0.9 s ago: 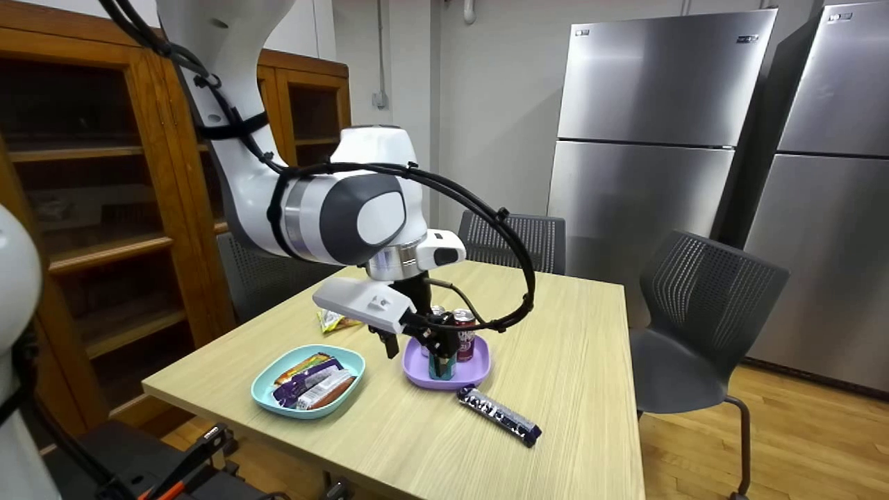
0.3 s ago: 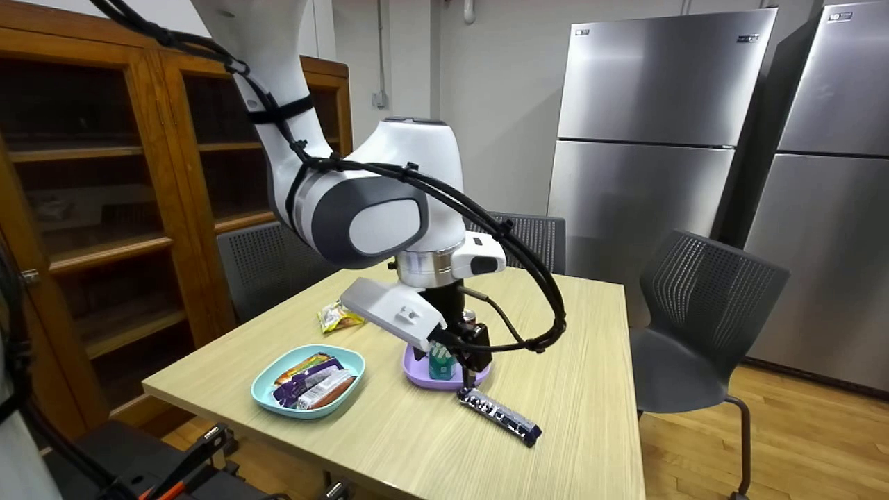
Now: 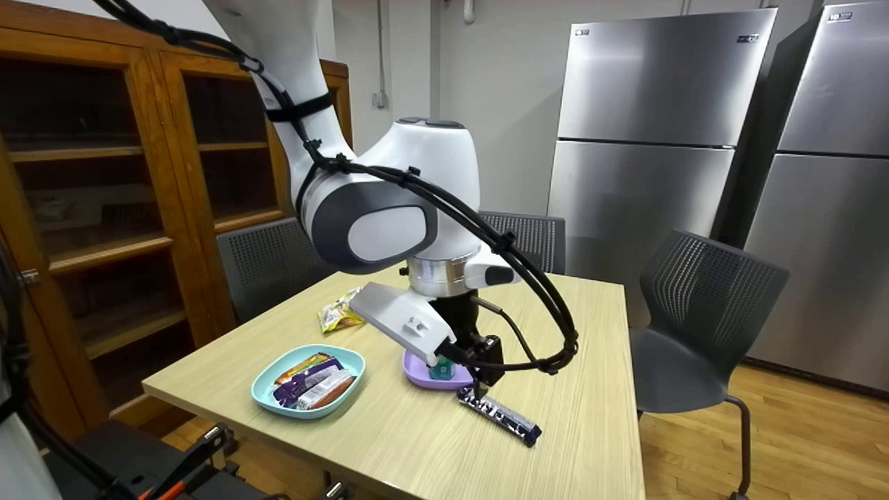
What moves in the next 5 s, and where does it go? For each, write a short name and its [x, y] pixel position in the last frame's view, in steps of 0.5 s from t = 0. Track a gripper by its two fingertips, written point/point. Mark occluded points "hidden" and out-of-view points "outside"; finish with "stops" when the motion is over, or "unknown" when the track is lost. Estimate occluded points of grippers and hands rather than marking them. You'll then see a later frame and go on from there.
dark purple candy bar: [499, 415] [499, 415] [499, 415] [499, 415] [499, 415] [499, 415] [500, 415] [504, 415] [505, 410] [495, 396] [476, 383]
gripper: [480, 393]/[433, 367] [497, 411]/[455, 376] [514, 428]/[483, 387] [508, 441]/[489, 400] [499, 434]/[489, 395] [500, 432]/[493, 395] [500, 434]/[494, 403] [502, 426]/[500, 415] [512, 422]/[511, 413] [505, 408]/[503, 399] [482, 396]/[478, 387]

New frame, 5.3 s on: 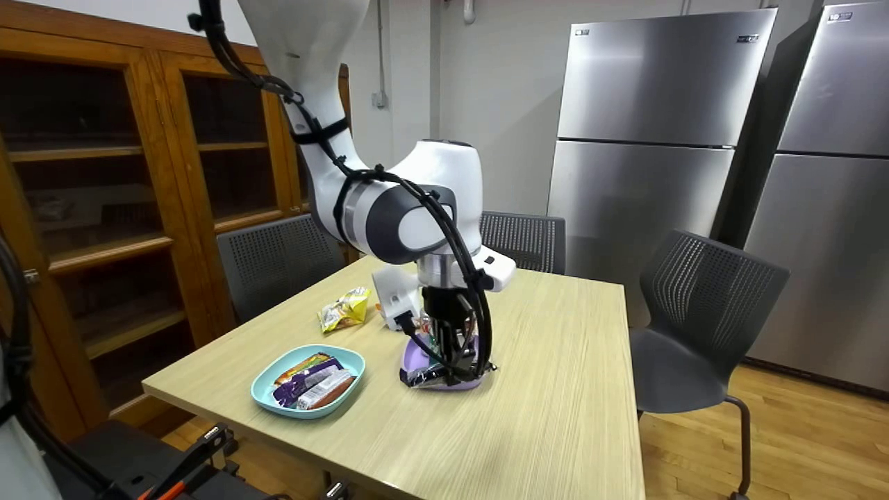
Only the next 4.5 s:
dark purple candy bar: [449, 374] [406, 358] [365, 348] [328, 346] [305, 349] [298, 358] [292, 367] stops
gripper: [454, 384]/[449, 376] [414, 365]/[407, 359] [373, 355]/[366, 350] [336, 348]/[328, 345] [308, 355]/[299, 353] [302, 364]/[293, 362] [312, 367]/[292, 363] [331, 351]/[294, 344] [342, 341]/[304, 334] [353, 332]/[310, 328]

